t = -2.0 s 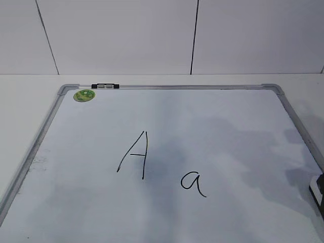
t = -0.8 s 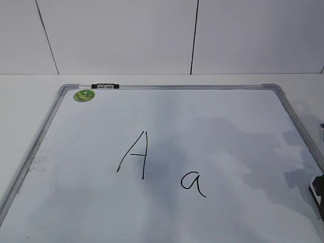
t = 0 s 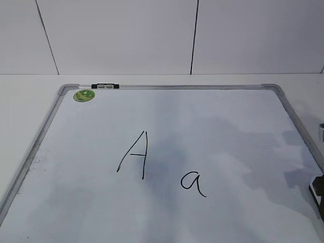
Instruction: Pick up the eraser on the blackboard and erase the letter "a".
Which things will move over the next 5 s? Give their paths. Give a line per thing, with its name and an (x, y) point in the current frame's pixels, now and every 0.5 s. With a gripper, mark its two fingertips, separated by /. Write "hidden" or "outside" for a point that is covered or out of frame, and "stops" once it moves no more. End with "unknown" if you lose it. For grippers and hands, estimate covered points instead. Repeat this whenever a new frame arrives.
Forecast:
white whiteboard eraser: (323, 208) (323, 203) (323, 202) (314, 183) (302, 168) (287, 160) (273, 157) (269, 157) stops
robot's left gripper: outside outside outside outside outside outside outside outside outside (26, 133)/(39, 131) (43, 136)/(53, 135)
robot's right gripper: outside outside outside (309, 189)/outside (285, 166)/(319, 161) (270, 166)/(302, 159) (254, 158)/(284, 151) (249, 160)/(279, 153) (249, 160)/(278, 152) (251, 159)/(281, 151) (252, 159)/(281, 151)

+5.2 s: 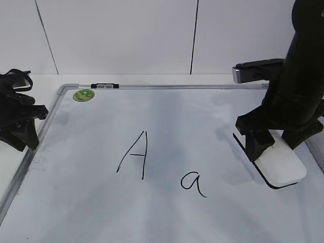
white whiteboard eraser: (270, 156) (270, 156) (270, 156) (261, 157) (231, 156) (227, 159) (224, 161) (223, 166) (222, 170) (218, 172) (205, 181)
robot's left gripper: (43, 140)/(53, 139) (42, 145)/(53, 144) (47, 144)/(50, 144) stops
robot's right gripper: (252, 159)/(281, 151) (252, 159)/(281, 151) (252, 159)/(281, 151) (245, 157)/(274, 149) (213, 164)/(239, 151) (206, 162)/(231, 149) (207, 164)/(232, 151) (207, 168)/(232, 155) (206, 175)/(231, 163) (200, 179)/(225, 166) (184, 192)/(208, 175)

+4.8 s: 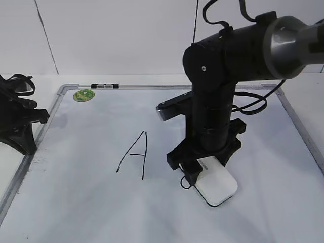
white whiteboard eraser: (208, 178) (198, 187) (200, 187) (212, 179) (229, 146) (260, 121) (293, 115) (294, 120) (291, 125) stops
robot's right gripper: (191, 186)/(215, 171) (178, 198)/(202, 179) (183, 194)/(207, 176) (197, 185)/(222, 170) (209, 167)/(235, 153) (232, 120)/(262, 109) (274, 115)/(306, 109) (276, 127)/(307, 123) (276, 128)/(305, 127) (277, 128)/(306, 128) (275, 128)/(303, 129)

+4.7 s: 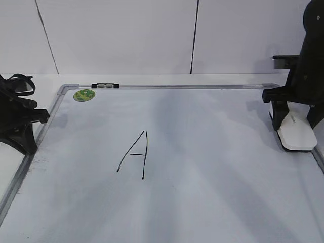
white whiteboard eraser: (294, 128) (291, 128) (289, 128) (291, 127) (293, 129) (296, 137) stops
robot's left gripper: (47, 144)/(49, 144) (48, 144)/(50, 144) (48, 144)/(50, 144) (48, 144)/(50, 144) (48, 144)/(50, 144) (47, 144)/(50, 144) (47, 144)/(50, 144) (47, 144)/(50, 143) (37, 144)/(55, 143) (32, 105)/(50, 102) (12, 65)/(29, 63)
robot's right gripper: (276, 128)/(305, 128) (273, 128)/(301, 129) (272, 128)/(301, 129) (274, 128)/(302, 129) (276, 127)/(304, 129) (278, 138)/(307, 139) (279, 138)/(310, 138) (277, 133)/(311, 133) (279, 116)/(313, 116) (287, 83)/(323, 85) (308, 42)/outside

